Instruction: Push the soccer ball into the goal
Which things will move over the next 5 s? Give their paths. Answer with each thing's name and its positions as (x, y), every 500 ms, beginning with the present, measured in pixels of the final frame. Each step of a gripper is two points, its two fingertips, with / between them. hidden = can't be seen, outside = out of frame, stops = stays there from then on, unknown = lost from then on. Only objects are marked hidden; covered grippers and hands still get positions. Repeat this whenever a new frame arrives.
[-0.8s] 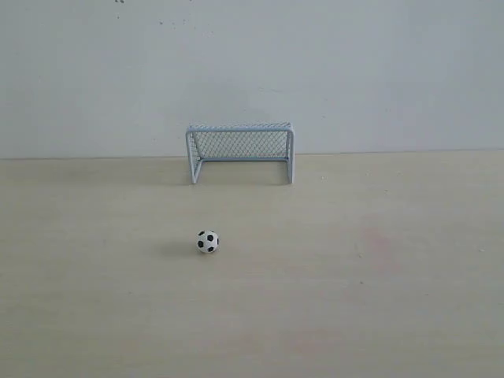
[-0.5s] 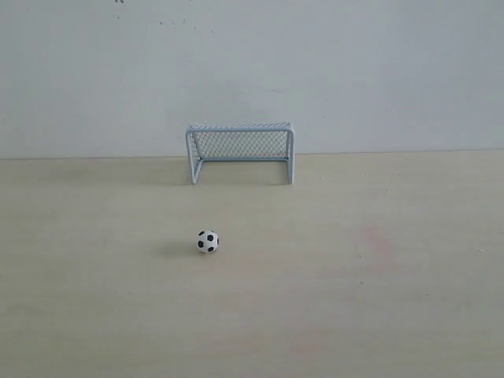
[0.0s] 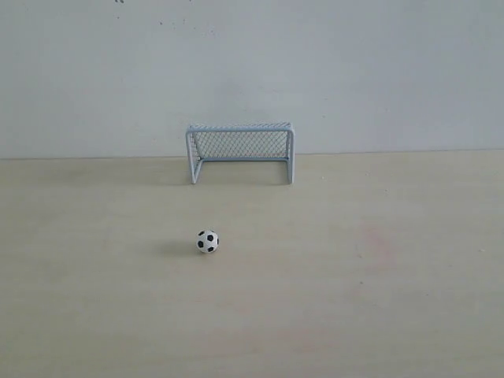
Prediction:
black and white soccer ball: (208, 242) (208, 242) (208, 242) (208, 242) (208, 242) (208, 242) (208, 242) (208, 242) (208, 242) (225, 213) (260, 173)
robot's left gripper: outside outside outside (32, 81)/(36, 83) (135, 211)/(135, 213) (191, 221)/(190, 224) (180, 250)/(179, 253) (186, 264)/(185, 267) (194, 260)/(193, 263) (223, 188)/(223, 190) (156, 96)/(157, 100)

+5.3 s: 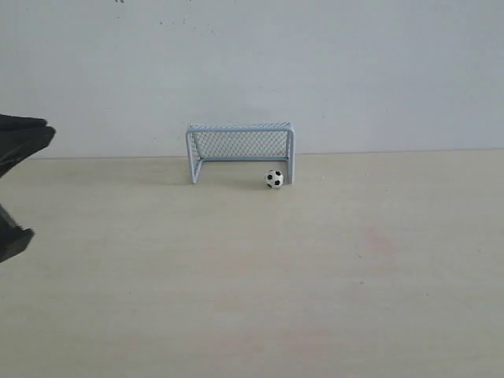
black and white soccer ball: (274, 180) (288, 198) (298, 223) (307, 252) (311, 292) hidden hidden hidden hidden hidden hidden
robot's left gripper: (41, 128)/(44, 132) outside outside outside outside outside outside outside outside outside outside

